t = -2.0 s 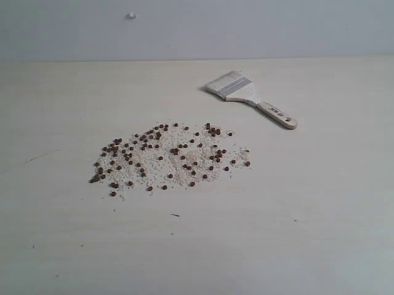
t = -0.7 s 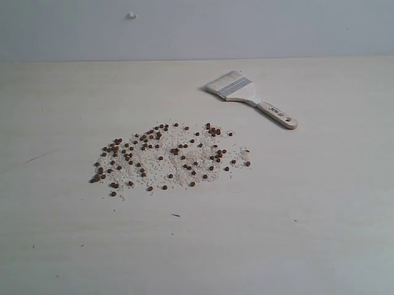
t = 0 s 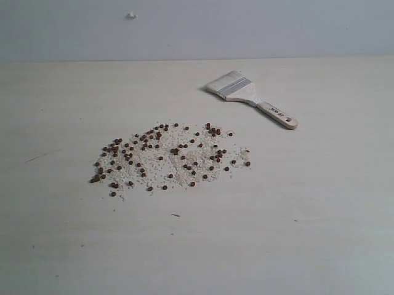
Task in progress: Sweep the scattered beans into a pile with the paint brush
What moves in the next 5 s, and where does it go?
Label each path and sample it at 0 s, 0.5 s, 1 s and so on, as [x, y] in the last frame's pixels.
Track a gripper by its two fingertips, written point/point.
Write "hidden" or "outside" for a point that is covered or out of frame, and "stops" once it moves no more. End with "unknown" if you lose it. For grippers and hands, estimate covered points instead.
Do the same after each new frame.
wooden paint brush: [248, 98] [248, 98] [248, 98] [248, 98] [248, 98] [248, 98] [248, 98] [248, 97] [249, 97] [250, 98] [255, 103]
robot's right gripper: outside [339, 55]/[341, 54] [318, 75]/[328, 70] [287, 52]/[294, 47] [273, 52]/[289, 44] [262, 68]/[278, 56] [253, 96]/[268, 87] [251, 104]/[265, 95] [246, 105]/[260, 95] [249, 104]/[261, 96] [254, 109]/[266, 102]

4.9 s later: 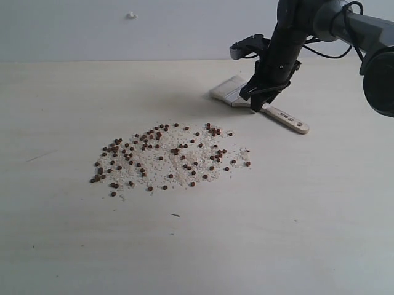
wooden paint brush: [255, 103] [254, 101] [253, 103] [252, 104] [252, 104] [252, 104] [253, 104] [256, 103] [252, 83] [262, 47] [285, 41]
robot's right gripper: [254, 109]/[266, 102] [253, 107]/[265, 100] [251, 108]/[263, 101] [250, 113]/[266, 103] [252, 113]/[265, 102] [254, 113]/[266, 102] [254, 114]/[266, 104] [258, 112]/[267, 104] [256, 90]/[266, 82] [259, 53]/[273, 47] [277, 47]/[294, 40]

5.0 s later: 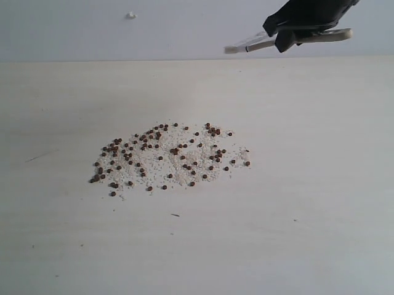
wooden paint brush: [285, 41] [295, 57] [292, 77] [272, 93] [259, 97] [246, 100] [242, 99] [240, 97] [238, 96] [235, 97] [233, 98]
robot's left gripper: outside outside outside outside [35, 66]/[35, 66] [121, 102]/[121, 102] [136, 112]/[136, 112] [115, 64]/[115, 64] [152, 115]/[158, 140] [172, 94]/[180, 129] [190, 86]/[198, 119]
robot's right gripper: [277, 47]/[294, 40] [300, 60]/[320, 53] [269, 81]/[287, 72] [259, 117]/[275, 108] [245, 118]/[260, 110] [236, 109]/[250, 101] [230, 102]/[244, 95] [230, 104]/[245, 97] [224, 102]/[239, 96] [217, 104]/[232, 99] [218, 107]/[233, 102]

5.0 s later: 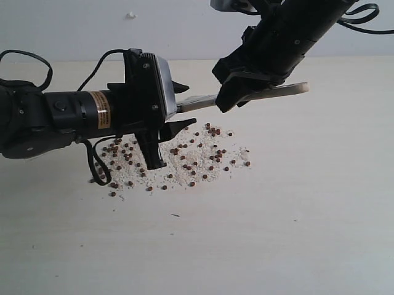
wooden paint brush: [233, 98] [233, 98] [227, 93] [214, 80] [193, 68] [192, 76] [199, 83] [199, 82] [171, 73] [175, 75] [175, 74]
robot's left gripper: [190, 86]/[198, 119] [194, 99]/[196, 110] [190, 103]/[192, 113] [187, 96]/[190, 106] [171, 88]/[175, 94] [181, 96]/[184, 102] [188, 102]/[190, 108] [188, 103]/[190, 108] [164, 94]/[166, 98] stops
robot's right gripper: [218, 107]/[233, 102] [217, 107]/[233, 102] [219, 101]/[242, 93] outside outside [355, 44]/[380, 40] [323, 49]/[354, 41] [300, 79]/[329, 72] [239, 57]/[253, 41] [219, 62]/[229, 50] [214, 47]/[223, 37]

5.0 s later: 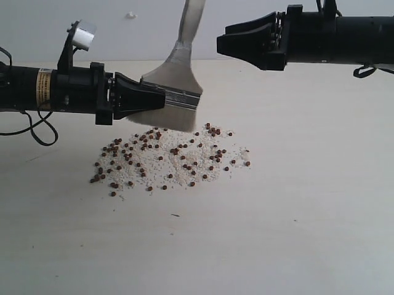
wooden paint brush: [175, 74] [175, 74] [176, 75] [176, 76] [178, 82] [181, 83] [182, 83] [181, 83] [181, 83] [181, 82] [182, 78]
robot's left gripper: [166, 95]/[168, 99] [166, 95]/[168, 99] [166, 96]/[168, 100] [166, 97]/[168, 101] [168, 100]/[169, 104] [170, 105]/[171, 109] [172, 107]/[173, 110] [172, 107]/[173, 111] [172, 106]/[173, 110] [172, 106]/[173, 110] [172, 102]/[173, 106]
robot's right gripper: [214, 47]/[223, 37] [212, 40]/[221, 32] [213, 35]/[221, 36] [229, 34]/[237, 32] [199, 45]/[206, 37] [197, 45]/[205, 36] [189, 32]/[197, 24] [185, 39]/[193, 32] [177, 37]/[185, 30] [177, 44]/[184, 37] [174, 24]/[182, 19]

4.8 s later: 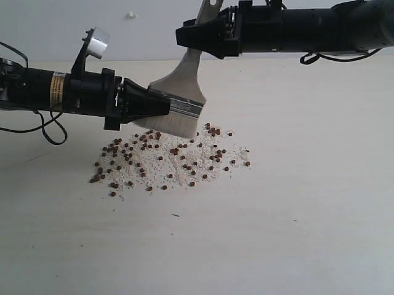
wooden paint brush: [182, 80] [182, 77] [182, 75] [184, 74] [194, 72] [220, 61] [270, 62] [335, 96] [384, 119] [320, 82] [253, 79]
robot's left gripper: [172, 103]/[173, 107] [172, 101]/[173, 105] [172, 99]/[173, 103] [170, 89]/[175, 99] [167, 83]/[172, 91] [152, 86]/[156, 91] [143, 89]/[143, 89] [93, 77]/[93, 77] [34, 127]/[34, 127] outside outside
robot's right gripper: [176, 39]/[183, 31] [174, 23]/[182, 19] [173, 21]/[175, 19] [174, 20]/[175, 19] [178, 13]/[180, 13] [199, 3]/[202, 2] outside [331, 11]/[337, 10] outside outside [272, 21]/[277, 22]

